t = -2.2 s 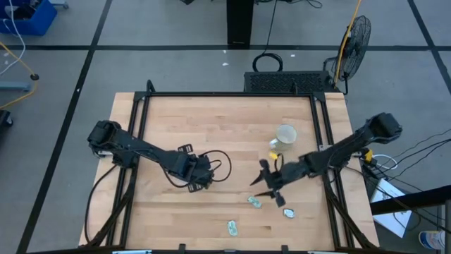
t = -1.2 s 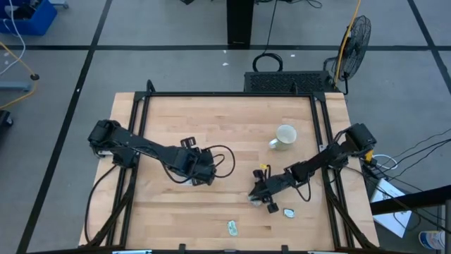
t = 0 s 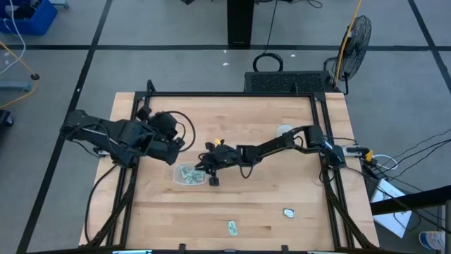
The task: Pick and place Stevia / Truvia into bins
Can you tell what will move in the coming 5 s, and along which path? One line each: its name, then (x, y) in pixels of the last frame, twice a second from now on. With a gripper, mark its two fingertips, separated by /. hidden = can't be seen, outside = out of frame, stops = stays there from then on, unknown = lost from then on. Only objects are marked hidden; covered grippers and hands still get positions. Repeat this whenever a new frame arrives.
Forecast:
robot's right gripper: (195, 169)/(195, 167) (201, 171)/(200, 166) (253, 183)/(252, 178) (289, 213)/(286, 205) (286, 216)/(281, 208) (282, 215)/(279, 208) (280, 210)/(280, 209) (283, 214)/(282, 210) (291, 214)/(289, 209) (289, 219)/(288, 214) (287, 219)/(287, 218)

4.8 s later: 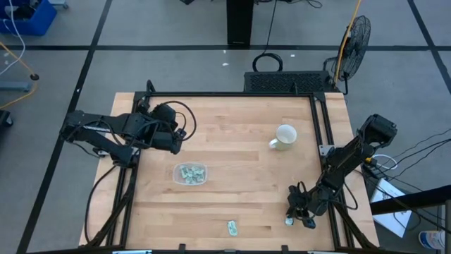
white and green sweetener packet: (290, 220) (270, 207) (225, 174) (202, 176) (201, 174) (199, 171) (198, 170) hidden (198, 170) (198, 170) hidden
robot's left gripper: (169, 110)/(175, 115) (169, 110)/(175, 115) (169, 109)/(174, 114) (169, 110)/(174, 115) (169, 110)/(174, 116) (172, 116)/(177, 122) (213, 176)/(213, 183) (229, 193)/(228, 200) (235, 216)/(232, 223) (232, 220)/(229, 226) (229, 220)/(228, 222)
robot's right gripper: (289, 218)/(288, 215) (269, 205)/(269, 204) (226, 171)/(226, 170) (202, 173)/(202, 172) (201, 172)/(200, 167) (221, 180)/(219, 175) (250, 167)/(249, 161) (262, 173)/(260, 167) (263, 166)/(262, 160) stops

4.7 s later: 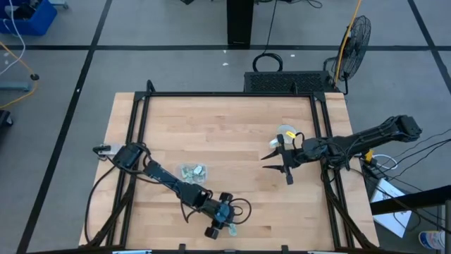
green sweetener packet: (232, 229) hidden hidden hidden hidden hidden (187, 175) stops
robot's left gripper: (231, 219)/(228, 226) (224, 208)/(224, 209) (190, 171)/(190, 171) (186, 170)/(187, 173) (180, 163)/(181, 169) (175, 136)/(177, 143) (172, 143)/(173, 149) (175, 141)/(176, 148) (170, 137)/(170, 144) (175, 140)/(175, 147) (176, 141)/(176, 147)
robot's right gripper: (263, 166)/(261, 160) (263, 166)/(262, 160) (264, 167)/(263, 161) (264, 167)/(263, 161) (264, 167)/(263, 161) (275, 157)/(274, 151) (284, 159)/(283, 153) (291, 157)/(290, 151) (289, 160)/(288, 154) (286, 162)/(284, 156) (284, 163)/(283, 158)

